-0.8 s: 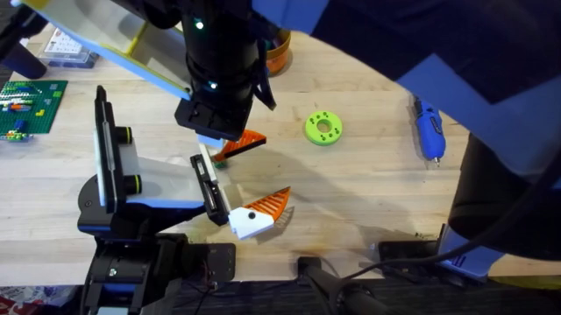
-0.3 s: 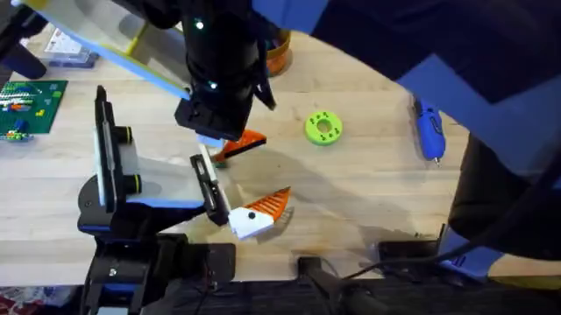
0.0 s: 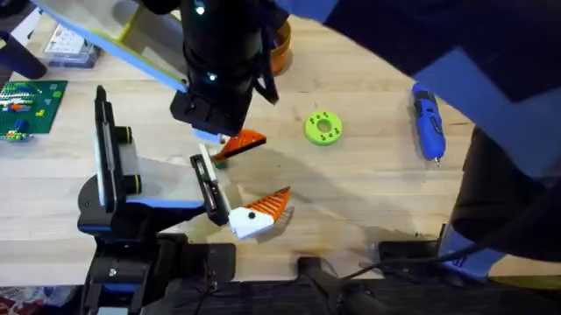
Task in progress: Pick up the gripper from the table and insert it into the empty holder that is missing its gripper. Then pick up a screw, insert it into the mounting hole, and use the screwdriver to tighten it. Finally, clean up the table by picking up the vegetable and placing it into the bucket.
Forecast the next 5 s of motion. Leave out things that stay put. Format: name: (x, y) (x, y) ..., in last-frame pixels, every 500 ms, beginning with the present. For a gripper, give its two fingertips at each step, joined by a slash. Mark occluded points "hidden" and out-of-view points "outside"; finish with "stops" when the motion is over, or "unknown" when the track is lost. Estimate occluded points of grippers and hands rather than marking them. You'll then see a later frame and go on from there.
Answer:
right gripper: (224, 131)/(213, 121) (220, 143)/(209, 132) (219, 141)/(209, 130) (221, 142)/(210, 131) (223, 140)/(212, 129) (223, 141)/(213, 130) (224, 142)/(213, 131) (224, 143)/(213, 132) (224, 144)/(213, 133) (226, 146)/(216, 136) (229, 149)/(218, 139)

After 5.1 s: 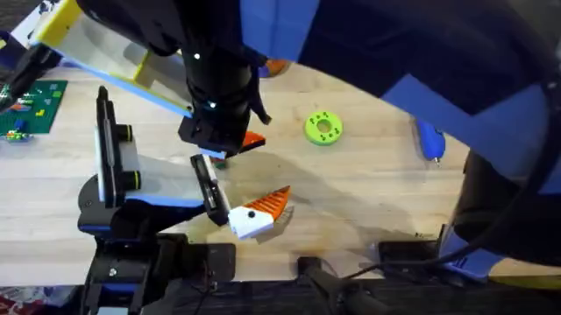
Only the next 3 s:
left gripper: (266, 141)/(290, 186) (266, 141)/(290, 186) (266, 141)/(290, 186) (266, 141)/(290, 186) (266, 141)/(290, 186) (266, 141)/(290, 186) (273, 152)/(283, 172)
right gripper: (229, 150)/(218, 139) (229, 150)/(218, 139) (229, 150)/(218, 139) (223, 157)/(212, 144) (217, 165)/(205, 149) (226, 143)/(215, 122) (234, 129)/(224, 106)

